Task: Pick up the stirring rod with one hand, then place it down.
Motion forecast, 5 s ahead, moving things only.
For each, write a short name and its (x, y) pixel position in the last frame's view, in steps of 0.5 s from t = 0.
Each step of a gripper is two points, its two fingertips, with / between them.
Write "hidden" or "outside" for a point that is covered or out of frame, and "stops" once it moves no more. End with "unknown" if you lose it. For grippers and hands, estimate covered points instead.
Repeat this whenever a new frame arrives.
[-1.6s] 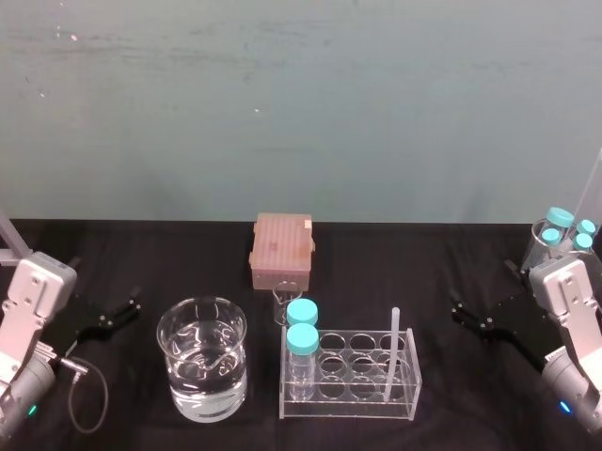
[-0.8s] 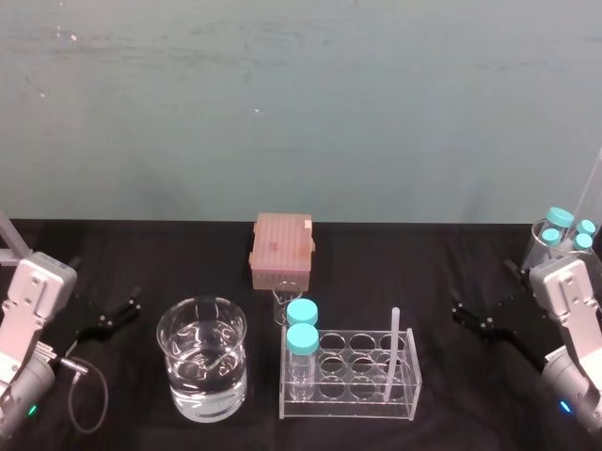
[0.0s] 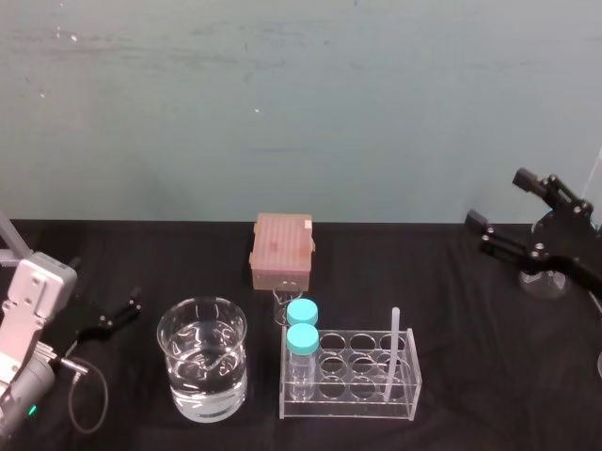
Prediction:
white stirring rod: (391, 355) (391, 355) (391, 355) (391, 355) (391, 355) (391, 355) (392, 354) (396, 350) (404, 331) (416, 293) (429, 209)
robot's right gripper: (470, 211)/(515, 172) (456, 301)/(479, 236) (409, 352)/(429, 286) (377, 353)/(402, 297) (367, 346)/(395, 295) (366, 346)/(394, 295) (369, 338)/(389, 302) (379, 326)/(385, 314) (383, 323)/(386, 318) (410, 255)/(413, 252) (427, 158)/(431, 155)

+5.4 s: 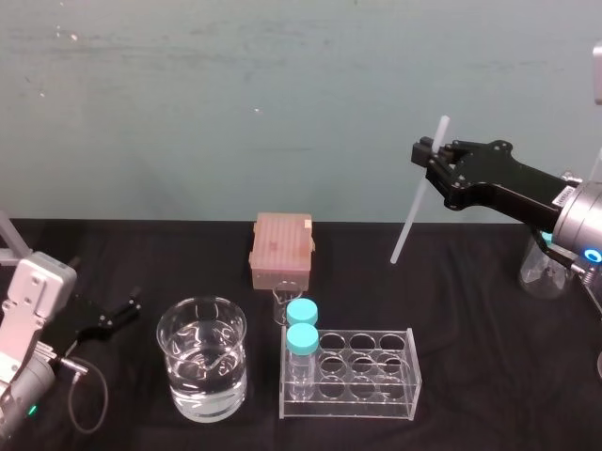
white stirring rod: (420, 190) (420, 199) (420, 209) (420, 210) (420, 210) (420, 210) (420, 210) (420, 210) (420, 210) (420, 209) (419, 222)
robot's right gripper: (414, 148)/(418, 145) (411, 153)/(415, 150) (410, 167)/(414, 164) (409, 169)/(413, 166) (409, 169)/(414, 166) stops

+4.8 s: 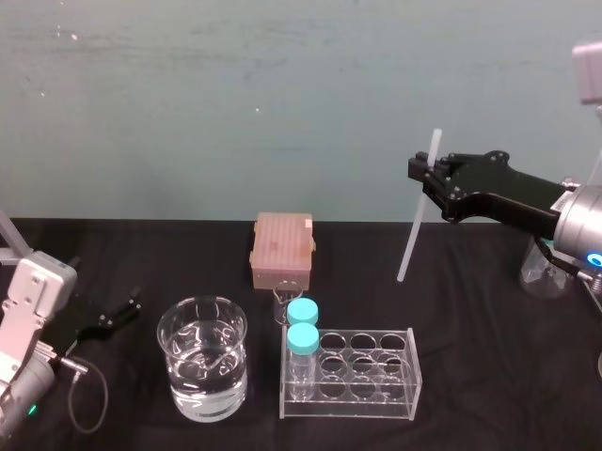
white stirring rod: (420, 206) (417, 245) (415, 285) (407, 305) (399, 325) (396, 333) (393, 337) (388, 341) (384, 345) stops
robot's right gripper: (409, 163)/(413, 160) (415, 217)/(418, 213) (404, 249)/(408, 245) (393, 264)/(396, 260) (383, 289)/(386, 285) (377, 301)/(381, 297) (378, 302)/(381, 298) (368, 307)/(383, 289) (360, 317)/(391, 280) (359, 313)/(393, 272) (366, 190)/(401, 157)

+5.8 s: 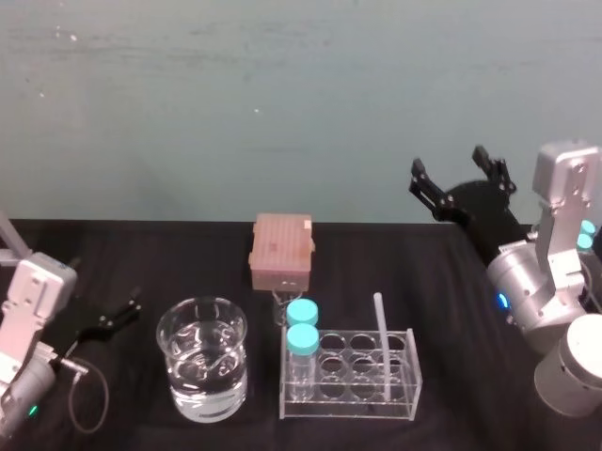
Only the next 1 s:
robot's right gripper: (417, 159)/(474, 148) (431, 183)/(488, 176) (429, 183)/(487, 175)

